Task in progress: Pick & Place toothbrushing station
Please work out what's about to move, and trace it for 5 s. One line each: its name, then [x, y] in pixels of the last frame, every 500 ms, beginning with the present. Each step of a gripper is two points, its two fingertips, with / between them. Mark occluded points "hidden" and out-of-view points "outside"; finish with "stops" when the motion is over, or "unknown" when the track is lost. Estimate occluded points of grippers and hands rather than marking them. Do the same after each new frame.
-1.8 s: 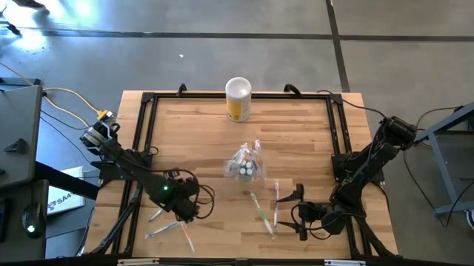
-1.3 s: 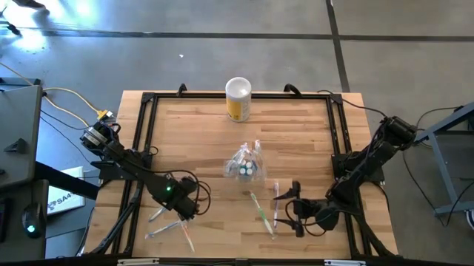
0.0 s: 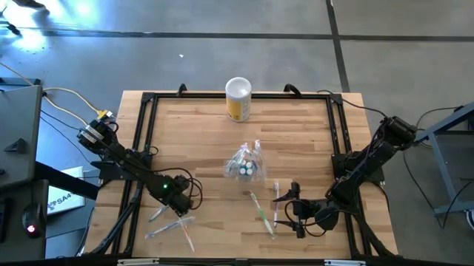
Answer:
blue wrapped toothbrush: [164, 209] [165, 209] hidden hidden [258, 185] [259, 180] [259, 175] stops
robot's left gripper: [173, 195]/[177, 201] [176, 197]/[176, 197] [193, 192]/[193, 192] [226, 182]/[226, 182] [261, 189]/[261, 189] [262, 173]/[262, 173] [266, 168]/[266, 168] [266, 168]/[266, 168] stops

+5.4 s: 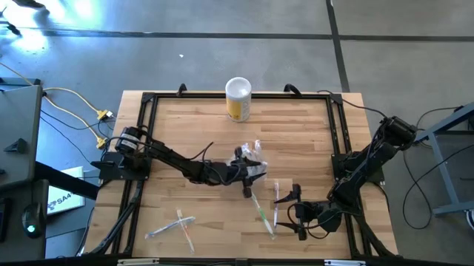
robot's left gripper: [263, 164]/[266, 173] [264, 163]/[266, 171] [268, 167]/[270, 176] [269, 173]/[272, 182] [268, 167]/[271, 176] [272, 171]/[274, 180] [273, 174]/[275, 183] [266, 174]/[268, 183] [261, 171]/[262, 180] [259, 169]/[259, 178] [259, 172]/[259, 177]
robot's right gripper: [276, 223]/[274, 204] [276, 223]/[274, 204] [277, 216]/[277, 198] [284, 232]/[280, 214] stops

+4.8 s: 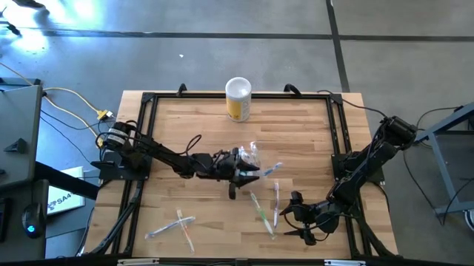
purple wrapped toothbrush: [276, 205] [276, 205] [276, 205] [276, 205] [276, 205] [277, 204] [279, 200] [290, 192] [297, 179] [293, 162] [280, 160]
robot's left gripper: [259, 170]/[259, 178] [259, 176]/[259, 176] [258, 173]/[258, 174] [242, 194]/[242, 194] [227, 201]/[227, 202] [226, 201]/[226, 201] [226, 200]/[225, 201] [225, 201]/[225, 201] [226, 203]/[226, 203] stops
robot's right gripper: [284, 234]/[280, 216] [284, 234]/[280, 216] [284, 234]/[280, 216] [281, 231]/[279, 214] [274, 199]/[281, 187] [272, 195]/[281, 185] [280, 189]/[282, 188] [288, 200]/[289, 200] [292, 182]/[292, 182] [293, 161]/[293, 161] [285, 157]/[285, 157]

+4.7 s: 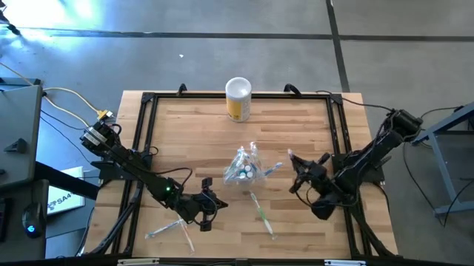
purple wrapped toothbrush: [290, 155] [274, 163] [264, 174] [279, 177] [270, 174] [285, 176] [288, 172] [282, 169] [271, 168] [261, 167] [257, 168]
robot's right gripper: [291, 156]/[291, 156] [277, 163]/[277, 163] [264, 173]/[265, 173] [280, 177]/[280, 176] [271, 175]/[271, 174] [280, 177]/[280, 176] [289, 170]/[289, 170] [278, 164]/[278, 164] [263, 162]/[263, 162] [254, 165]/[254, 165] [254, 165]/[254, 164]

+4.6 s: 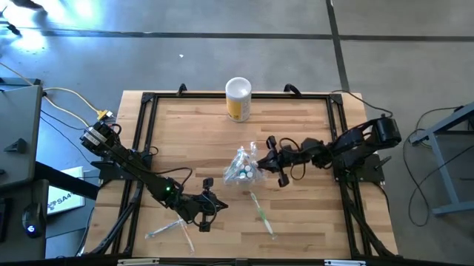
robot's right gripper: [254, 166]/[254, 165] [253, 165]/[253, 165] [251, 169]/[251, 168] [251, 171]/[250, 168] [251, 174]/[250, 164] [253, 176]/[253, 166] [250, 176]/[251, 165] [253, 180]/[253, 170] [254, 182]/[254, 172] [254, 186]/[254, 176] [246, 184]/[247, 174]

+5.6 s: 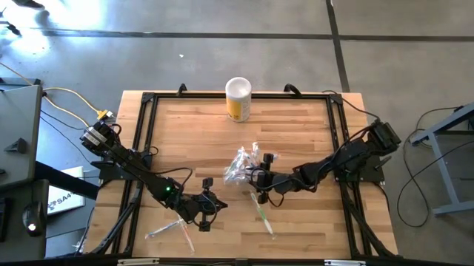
robot's left gripper: [228, 206]/[228, 206] [228, 206]/[228, 206] [228, 206]/[228, 206] [228, 206]/[228, 206] [228, 206]/[228, 207] [228, 206]/[228, 207] [227, 206]/[227, 207] [227, 206]/[227, 207] [230, 211]/[230, 212] [249, 212]/[249, 215] [255, 209]/[252, 218]
robot's right gripper: [244, 179]/[246, 170] [243, 179]/[244, 170] [243, 174]/[243, 174] [249, 172]/[249, 172] [257, 172]/[258, 171] [265, 167]/[265, 167] [266, 171]/[266, 171] [269, 175]/[269, 175] [272, 183]/[278, 173] [281, 192]/[286, 179] [282, 192]/[286, 179]

